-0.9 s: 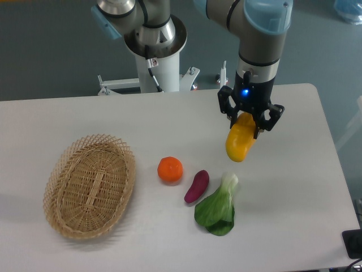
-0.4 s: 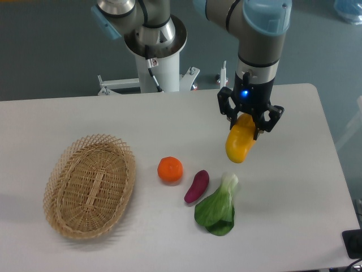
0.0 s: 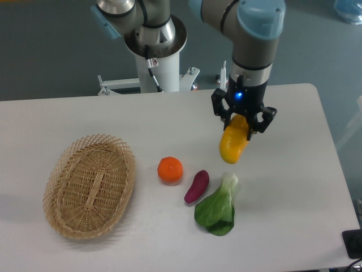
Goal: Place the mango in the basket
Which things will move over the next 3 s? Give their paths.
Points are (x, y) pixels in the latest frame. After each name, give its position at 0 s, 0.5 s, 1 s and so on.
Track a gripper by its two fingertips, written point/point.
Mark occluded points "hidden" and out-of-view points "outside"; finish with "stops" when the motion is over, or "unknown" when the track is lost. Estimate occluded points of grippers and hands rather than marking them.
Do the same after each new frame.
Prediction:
yellow mango: (234, 139) (196, 160) (152, 170) (108, 180) (102, 183) stops
gripper: (247, 136)/(231, 130) (205, 159)/(189, 154) (146, 172)/(131, 167) (119, 176)/(106, 169) (114, 182)/(99, 173) (118, 185)/(92, 170) (124, 186)/(97, 172)

